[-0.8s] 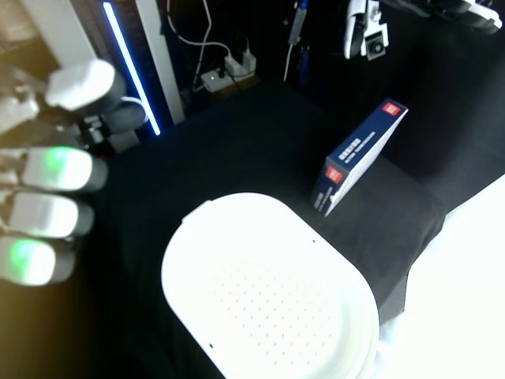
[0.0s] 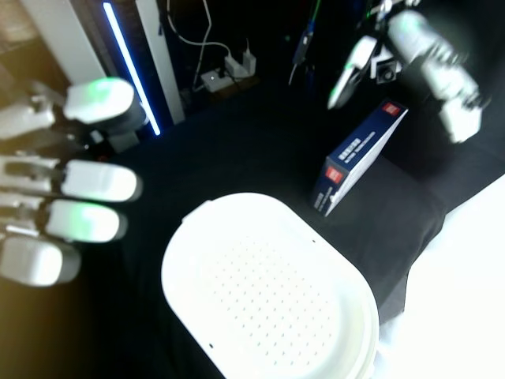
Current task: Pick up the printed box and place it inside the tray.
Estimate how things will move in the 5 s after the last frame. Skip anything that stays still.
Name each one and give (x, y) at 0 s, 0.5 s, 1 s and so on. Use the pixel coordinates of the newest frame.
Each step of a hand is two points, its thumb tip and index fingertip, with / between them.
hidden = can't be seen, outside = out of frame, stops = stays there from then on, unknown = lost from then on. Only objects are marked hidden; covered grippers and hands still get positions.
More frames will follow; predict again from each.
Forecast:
blue and white printed box: (360, 156) (360, 156) (357, 159) (350, 159) (340, 120) (325, 91) (292, 103) (279, 108) (279, 107) (280, 159) (287, 206)
left robot hand: (140, 118)/(136, 99) (146, 114)/(148, 87) (145, 120)/(151, 96) (145, 129)/(161, 113) (172, 134)/(220, 123) (198, 137)/(271, 132) (223, 130)/(294, 143) (238, 128)/(297, 145) (246, 128)/(287, 141) (242, 174)/(274, 193) (249, 211)/(281, 243)
right robot hand: (331, 107)/(458, 139) (323, 129)/(423, 174) (342, 147)/(397, 182) (341, 144)/(364, 164) (344, 106)/(360, 126) (342, 79)/(351, 99) (319, 93)/(320, 118) (303, 82)/(327, 119) (294, 54)/(361, 107) (282, 62)/(372, 83) (285, 66)/(374, 76)

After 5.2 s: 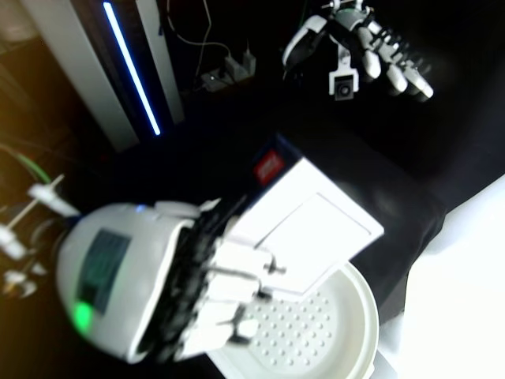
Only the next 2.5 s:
blue and white printed box: (292, 223) (282, 254) (264, 263) (253, 268) (249, 270) (245, 272)
left robot hand: (254, 223)/(287, 262) (252, 246)/(287, 295) (247, 224)/(333, 290) (239, 196)/(338, 247) (230, 165)/(317, 179) (223, 141)/(300, 124)
right robot hand: (285, 66)/(372, 77) (291, 63)/(380, 81) (297, 61)/(386, 79) (300, 58)/(389, 75) (301, 55)/(389, 68) (301, 52)/(390, 62)

